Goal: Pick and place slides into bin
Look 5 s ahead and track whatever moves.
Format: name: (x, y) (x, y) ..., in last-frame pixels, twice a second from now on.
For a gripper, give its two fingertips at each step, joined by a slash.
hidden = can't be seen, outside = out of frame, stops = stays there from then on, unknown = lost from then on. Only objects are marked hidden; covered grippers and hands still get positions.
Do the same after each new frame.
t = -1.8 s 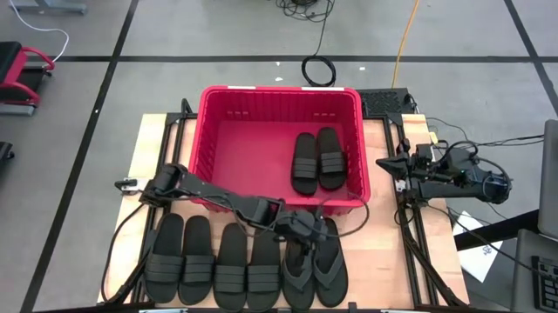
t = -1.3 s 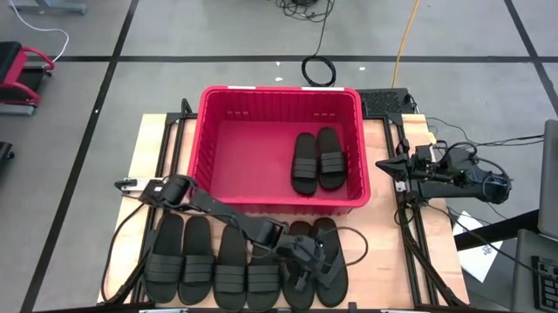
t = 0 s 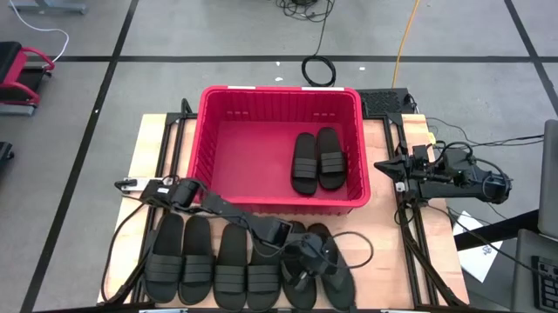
black flip-flop with grey strap: (332, 267) (326, 261) (301, 234) (271, 178) (265, 150) (272, 159) (273, 161) stops
robot's left gripper: (330, 277)/(330, 277) (336, 278)/(336, 278) (290, 249)/(290, 249) (262, 157)/(262, 157) (268, 150)/(268, 150) (265, 162)/(265, 162) (271, 164)/(271, 164) (271, 168)/(271, 168) (271, 170)/(271, 170) (276, 165)/(275, 167) (279, 159)/(273, 166)
robot's right gripper: (375, 165)/(375, 165) (374, 166)/(374, 166) (374, 164)/(374, 164) (377, 158)/(377, 158) (378, 149)/(378, 149) (379, 146)/(379, 146) (381, 142)/(381, 142) stops

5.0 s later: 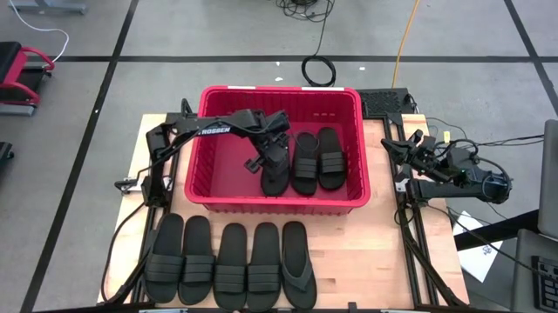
robot's left gripper: (279, 159)/(273, 166) (280, 146)/(275, 154) (269, 135)/(269, 136) (242, 167)/(242, 167) (232, 229)/(232, 229) (252, 262)/(252, 262) (297, 261)/(297, 261) (307, 264)/(307, 264) stops
robot's right gripper: (381, 141)/(381, 141) (382, 141)/(382, 141) (382, 140)/(382, 140) (380, 145)/(380, 145) (382, 141)/(382, 141) (383, 139)/(383, 139) (381, 153)/(381, 153) stops

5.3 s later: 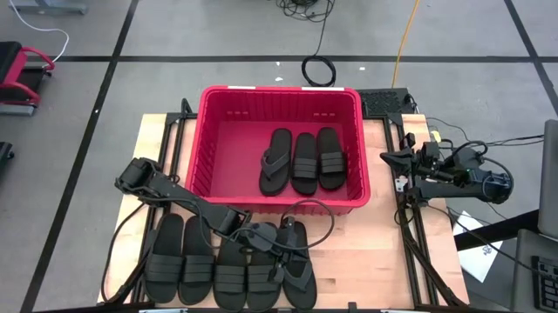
black flip-flop with grey strap: (298, 266) (298, 266) (298, 266) (298, 266) (298, 266) (298, 266) (299, 267) (296, 269) (267, 249) (254, 188) (246, 129)
robot's left gripper: (308, 260)/(308, 262) (309, 260)/(308, 262) (311, 259)/(311, 261) (291, 271)/(290, 273) (291, 261)/(286, 274) (297, 270)/(289, 285) (294, 275)/(287, 286) (291, 288)/(291, 288) (257, 271)/(257, 271) (244, 202)/(244, 202) (244, 140)/(244, 140)

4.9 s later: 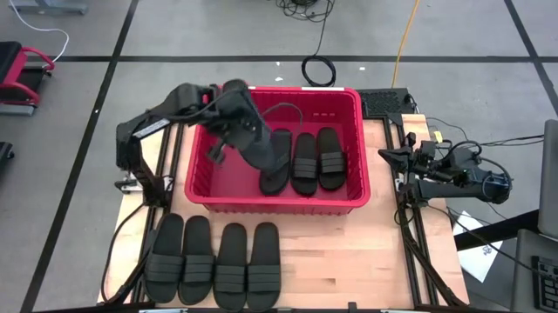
black flip-flop with grey strap: (248, 127) (239, 146) (240, 156) (243, 161) (245, 164) (245, 163) (245, 162) (245, 161) stops
robot's left gripper: (247, 141)/(247, 141) (234, 155)/(234, 155) (238, 166)/(238, 166) (248, 170)/(248, 170) (251, 169)/(251, 169) (250, 168)/(250, 168) (243, 165)/(243, 165) (246, 162)/(246, 162) (249, 162)/(246, 165) (252, 153)/(247, 162) (253, 144)/(247, 155)
robot's right gripper: (379, 152)/(379, 152) (379, 149)/(379, 149) (381, 141)/(381, 141) (383, 139)/(383, 139) stops

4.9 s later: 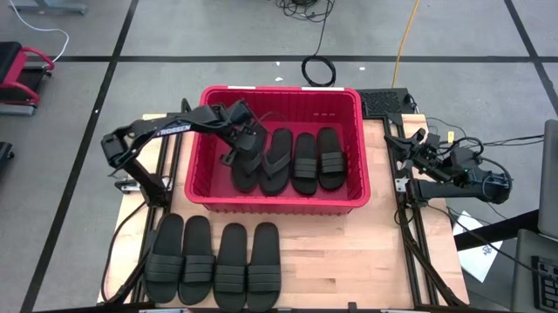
robot's left gripper: (254, 146)/(248, 156) (240, 145)/(237, 153) (232, 158)/(232, 158) (247, 161)/(247, 161) (238, 167)/(237, 167) (242, 175)/(242, 175) (246, 178)/(246, 178) (240, 173)/(240, 173) (259, 141)/(259, 141) (251, 147)/(251, 147) (228, 144)/(228, 144)
robot's right gripper: (385, 137)/(385, 137) (385, 137)/(385, 137) (384, 137)/(384, 137) (384, 137)/(384, 137) (384, 137)/(384, 137) (384, 137)/(384, 137) (383, 138)/(383, 138) (383, 139)/(383, 138) (384, 137)/(384, 137) (380, 149)/(380, 149) (339, 169)/(339, 169)

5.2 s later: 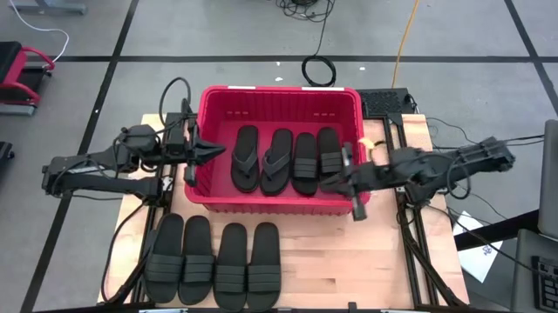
black slide with ribbed strap: (264, 267) (264, 267) (264, 267) (264, 267) (264, 267) (264, 267) (264, 267) (264, 267) (278, 241) (301, 197) (324, 153)
robot's right gripper: (319, 184)/(319, 184) (294, 226)/(293, 224) (282, 253)/(276, 244) (283, 249)/(277, 237) (285, 261)/(280, 249) (275, 276)/(269, 265) (267, 271)/(263, 261) (270, 282)/(266, 273) (268, 281)/(268, 280) (294, 268)/(294, 267) (327, 167)/(327, 167)

